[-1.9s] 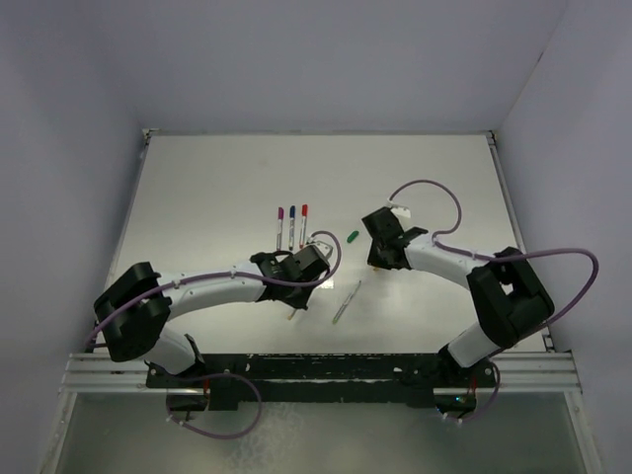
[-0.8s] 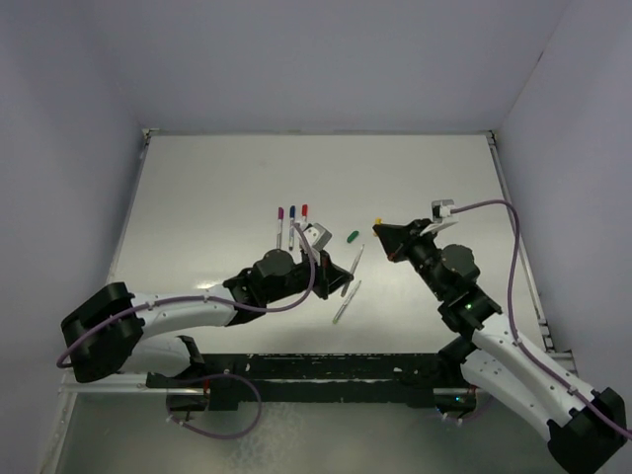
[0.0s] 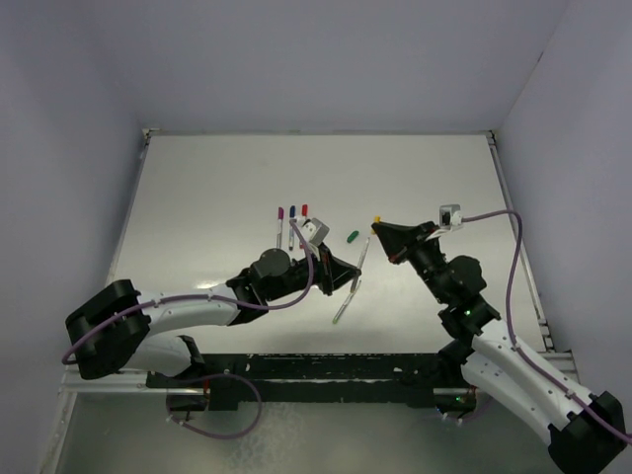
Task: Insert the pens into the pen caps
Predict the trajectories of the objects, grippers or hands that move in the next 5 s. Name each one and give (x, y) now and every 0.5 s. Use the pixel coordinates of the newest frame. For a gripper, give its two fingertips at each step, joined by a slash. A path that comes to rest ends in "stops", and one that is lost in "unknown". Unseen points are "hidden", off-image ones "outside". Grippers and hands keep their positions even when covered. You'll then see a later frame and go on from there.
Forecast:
white pen with yellow end: (360, 264) (360, 262) (360, 262) (360, 261) (360, 260) (360, 258) (359, 257) (356, 257) (349, 248) (339, 239) (330, 231)
yellow pen cap: (375, 224) (372, 226) (371, 227) (371, 227) (368, 231) (365, 236) (364, 235) (360, 236) (352, 227) (342, 218) hidden
robot's left gripper: (360, 270)/(360, 270) (360, 271)/(360, 271) (360, 269)/(360, 269) (360, 268)/(360, 268) (359, 265)/(359, 265) (361, 263)/(361, 263) (358, 261)/(358, 261) (356, 262)/(356, 262) (352, 263)/(352, 263) (337, 244)/(337, 244) (332, 232)/(332, 232)
robot's right gripper: (376, 222)/(376, 222) (372, 224)/(372, 224) (372, 225)/(372, 225) (372, 225)/(372, 225) (367, 230)/(368, 230) (364, 236)/(365, 236) (362, 236)/(362, 236) (357, 240)/(357, 240) (353, 242)/(354, 241) (359, 225)/(385, 222) (370, 233)/(400, 235)

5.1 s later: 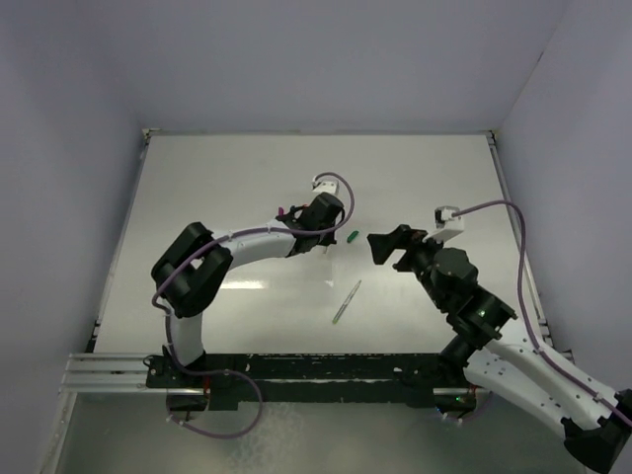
white pen with yellow end: (329, 230) (318, 231) (313, 232) (313, 232) hidden (313, 232) stops
robot's left gripper: (328, 233)/(328, 233) (314, 234)/(314, 234) (311, 233)/(316, 234) (308, 232)/(316, 233) (309, 224)/(318, 224) (331, 281)/(340, 286) (341, 292)/(352, 300) (341, 294)/(351, 303) (334, 296)/(341, 301) stops
robot's right gripper: (371, 234)/(401, 236) (371, 238)/(402, 241) (370, 239)/(401, 242) (370, 241)/(401, 244) (369, 241)/(399, 244) (374, 243)/(406, 248) (385, 242)/(417, 248) (386, 241)/(418, 248) (390, 241)/(423, 248) stops

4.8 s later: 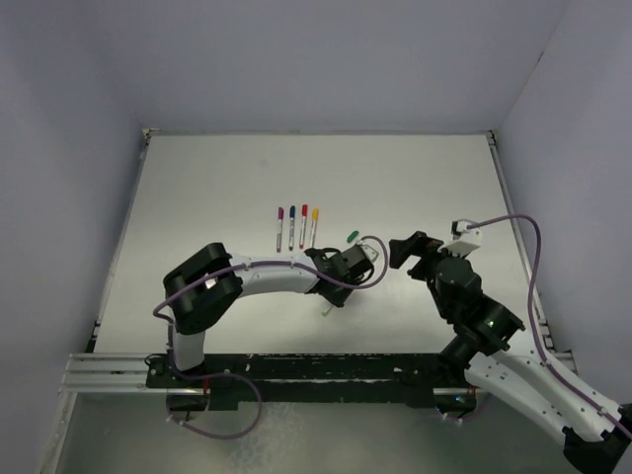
white pen with green end: (339, 296) (339, 295) (334, 298) (317, 297) (299, 289) (292, 284) (291, 284) (291, 284) (290, 285) (294, 282) (319, 272)
green pen cap: (353, 236) (353, 236) (353, 236) (353, 236) (353, 236) (353, 236) (353, 236) (353, 236) (352, 237) (356, 240) (369, 237)
robot's left gripper: (333, 297)/(339, 302) (336, 301)/(337, 301) (338, 302)/(338, 302) (315, 302)/(315, 302) (299, 290)/(299, 290) (291, 286)/(291, 286) (290, 286)/(290, 286) (289, 287)/(289, 287) (289, 287)/(289, 287) (290, 287)/(290, 287) (315, 272)/(315, 272)
robot's right gripper: (392, 240)/(424, 248) (393, 240)/(425, 248) (399, 238)/(432, 248) (396, 230)/(431, 241) (364, 226)/(394, 233) (347, 227)/(370, 230) (346, 230)/(362, 233) (348, 231)/(361, 234) (349, 232)/(358, 234) (357, 239)/(357, 239) (370, 221)/(371, 221)

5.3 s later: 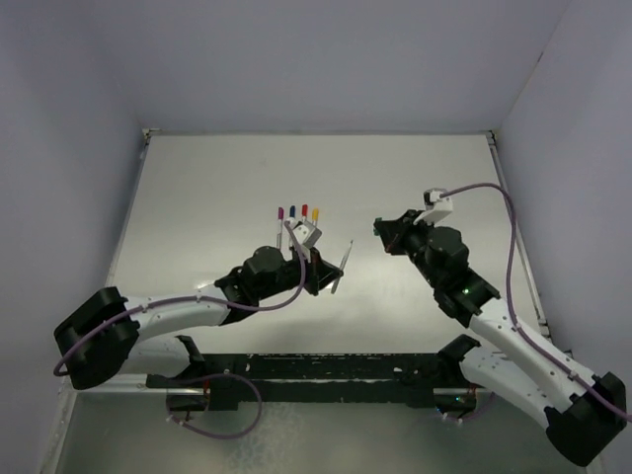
white pen with green end: (342, 267) (357, 264) (360, 261) (360, 260) (359, 258) (358, 256) (357, 254) (354, 254) (348, 253) (341, 251) (331, 225)
green pen cap: (377, 227) (373, 223) (370, 221) (369, 222) (365, 226) (362, 231) (360, 231) (356, 232) (347, 232) (342, 229) (329, 203)
robot's left gripper: (342, 271)/(342, 271) (358, 267)/(358, 267) (359, 266)/(359, 266) (359, 265)/(359, 265) (358, 262)/(358, 262) (359, 259)/(359, 259) (358, 256)/(358, 256) (354, 255)/(354, 255) (348, 254)/(348, 254) (341, 252)/(341, 252) (329, 227)/(329, 227)
robot's right gripper: (379, 221)/(379, 221) (374, 221)/(374, 220) (373, 216)/(373, 215) (370, 217)/(371, 217) (368, 220)/(368, 220) (362, 229)/(362, 229) (359, 231)/(359, 230) (352, 233)/(353, 232) (343, 234)/(344, 234) (341, 230)/(342, 230) (359, 237)/(387, 230)

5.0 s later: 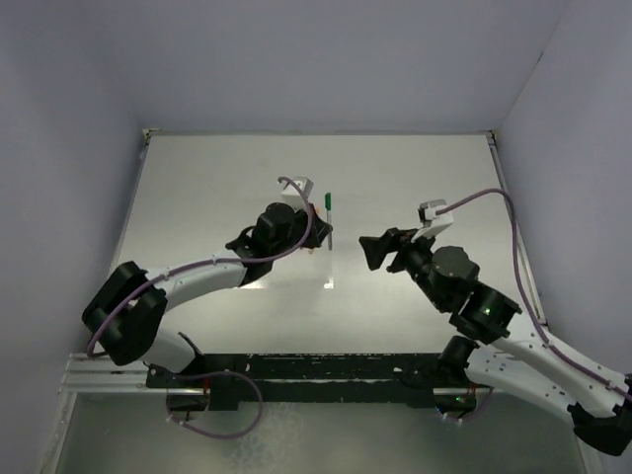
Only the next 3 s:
green pen cap: (328, 201) hidden hidden hidden hidden (332, 216) (332, 216)
robot's left gripper: (330, 226)/(330, 226) (332, 228)/(332, 228) (330, 233)/(330, 233) (326, 236)/(331, 236) (324, 234)/(331, 235) (284, 203)/(319, 206) (227, 231)/(264, 227)
robot's right gripper: (362, 236)/(390, 230) (387, 244)/(417, 242) (383, 248)/(413, 247) (379, 251)/(409, 250) (379, 251)/(408, 250) (399, 246)/(433, 250) (427, 253)/(461, 263)

